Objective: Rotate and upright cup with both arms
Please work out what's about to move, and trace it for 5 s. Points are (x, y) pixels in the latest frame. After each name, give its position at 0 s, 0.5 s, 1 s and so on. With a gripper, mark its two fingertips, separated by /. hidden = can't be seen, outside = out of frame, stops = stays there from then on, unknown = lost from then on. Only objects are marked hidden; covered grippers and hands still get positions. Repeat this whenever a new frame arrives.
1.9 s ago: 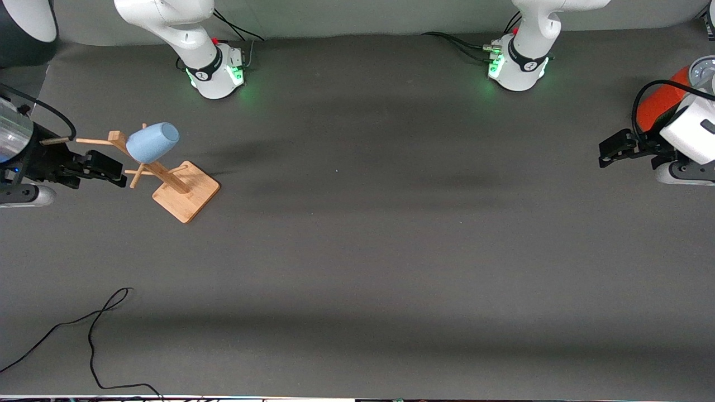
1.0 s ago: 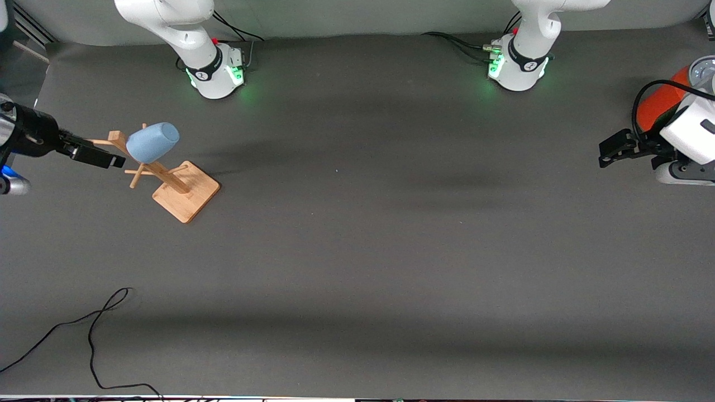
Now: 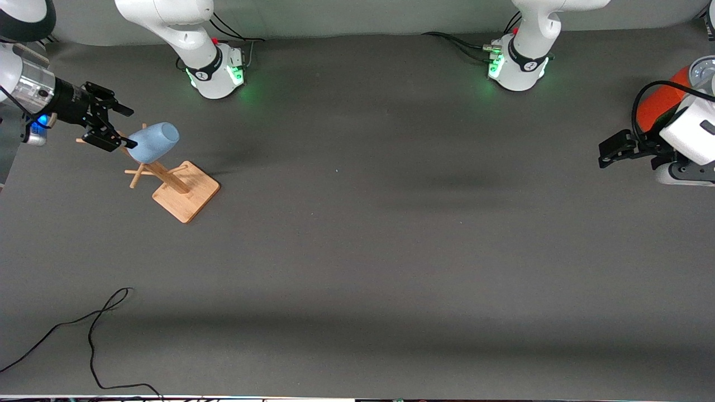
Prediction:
light blue cup: (153, 142) (155, 140) (155, 139) (165, 133) (252, 122) (332, 127) (354, 145) (369, 160) (376, 169) (382, 177) (388, 184)
robot's right gripper: (133, 116)/(136, 145) (153, 127)/(154, 156) (158, 132)/(159, 157) (163, 126)/(162, 151) (248, 105)/(252, 129) (326, 120)/(335, 140) (348, 139)/(357, 158) (361, 153)/(369, 172) (361, 153)/(370, 177) (339, 146)/(359, 170) (256, 208)/(284, 231)

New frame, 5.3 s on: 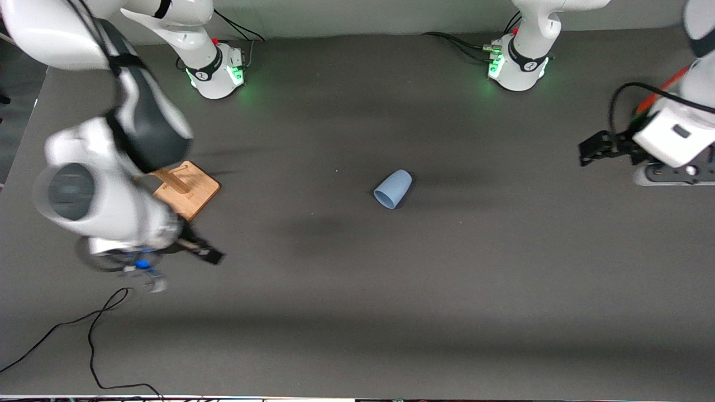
light blue cup: (392, 189) hidden hidden hidden hidden hidden hidden hidden (410, 186) (407, 187) (404, 187)
robot's left gripper: (583, 162)/(631, 160) (491, 158)/(532, 146) (419, 187)/(450, 168) (401, 207)/(424, 184) (411, 212)/(430, 190) (413, 208)/(431, 188) (421, 197)/(423, 194) (420, 195)/(422, 193) (423, 186)/(426, 185) (412, 188)/(414, 187) (404, 191)/(415, 187)
robot's right gripper: (185, 236)/(216, 255) (66, 220)/(103, 229) (36, 195)/(75, 197) (43, 186)/(83, 185) (55, 186)/(94, 184) (70, 187)/(109, 186) (70, 187)/(109, 186) (71, 187)/(110, 186) (71, 187)/(110, 187) (62, 187)/(102, 188) (47, 188)/(88, 191)

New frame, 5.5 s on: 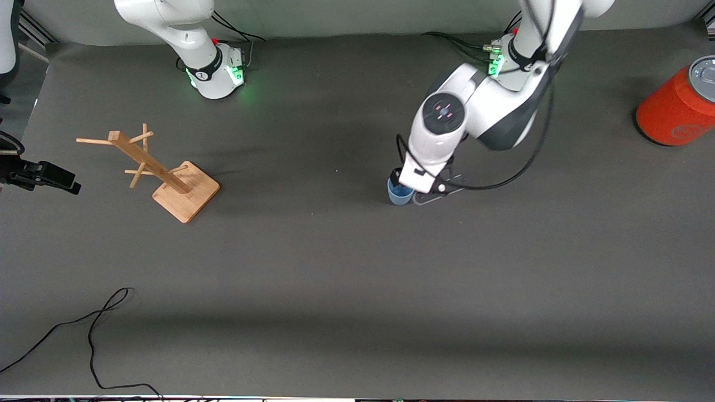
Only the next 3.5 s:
robot's left gripper: (404, 183)/(435, 171) (500, 156)/(540, 147) (577, 158)/(620, 156) (593, 156)/(638, 156) (596, 157)/(643, 157) stops
robot's right gripper: (35, 186)/(77, 190) (28, 186)/(69, 190) (23, 184)/(63, 190) (26, 183)/(65, 188) (49, 184)/(89, 186) (51, 183)/(92, 184) (53, 180)/(95, 179) (62, 180)/(104, 178)

